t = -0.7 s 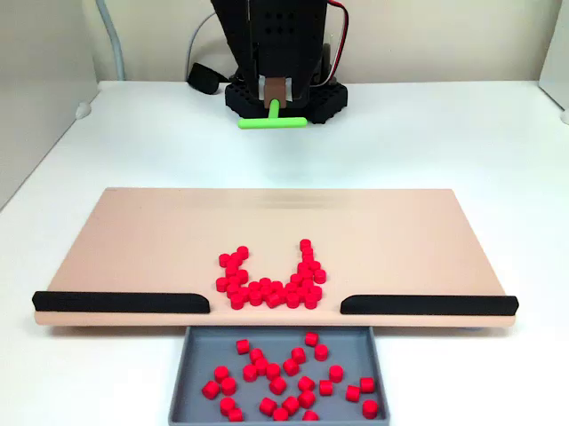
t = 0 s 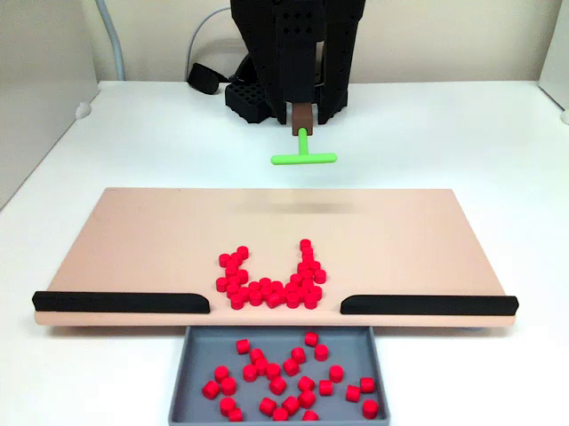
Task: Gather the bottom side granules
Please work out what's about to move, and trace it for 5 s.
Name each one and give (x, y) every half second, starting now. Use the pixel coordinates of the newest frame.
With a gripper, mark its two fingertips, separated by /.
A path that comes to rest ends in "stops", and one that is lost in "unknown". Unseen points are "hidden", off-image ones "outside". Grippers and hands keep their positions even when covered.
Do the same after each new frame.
green T-shaped pusher with brown handle: (303, 138) (303, 139) (301, 141) (298, 143) (298, 144) (298, 150) (297, 174) (295, 189) (301, 200) (304, 204) (304, 209)
black robot gripper: (286, 122)/(318, 122) (286, 124)/(318, 123) (284, 126)/(316, 125) (282, 127)/(313, 127) (282, 129)/(313, 129) (282, 135)/(313, 135) (281, 159)/(311, 159) (279, 175)/(310, 175) (284, 185)/(314, 185) (287, 188)/(317, 188) (288, 193)/(318, 193)

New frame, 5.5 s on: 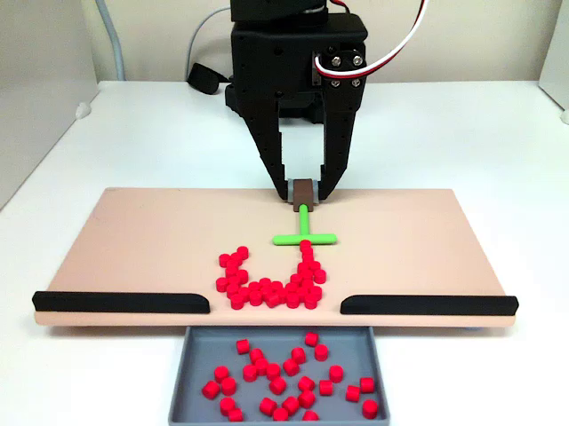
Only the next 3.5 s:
green T-shaped pusher with brown handle: (304, 215) (305, 220) (304, 228) (304, 237) (304, 240) (298, 207) (291, 164) (284, 122)
red granule: (305, 246) (304, 253) (301, 262) (300, 271) stops
red granule: (308, 254) (310, 257) (313, 263) (320, 271) (322, 275) stops
red granule: (308, 261) (310, 264) (310, 269) (310, 275) stops
red granule: (303, 268) (302, 269) (299, 271) (290, 274) (286, 275) stops
red granule: (315, 267) (317, 271) (318, 275) (320, 280) stops
red granule: (320, 276) (322, 279) (326, 282) (331, 284) stops
black robot gripper: (288, 198)/(318, 198) (289, 203)/(319, 203) (288, 211)/(319, 211) (288, 219)/(320, 219) (288, 222)/(320, 222) (283, 190)/(315, 190) (277, 151)/(308, 151) (271, 111)/(301, 112)

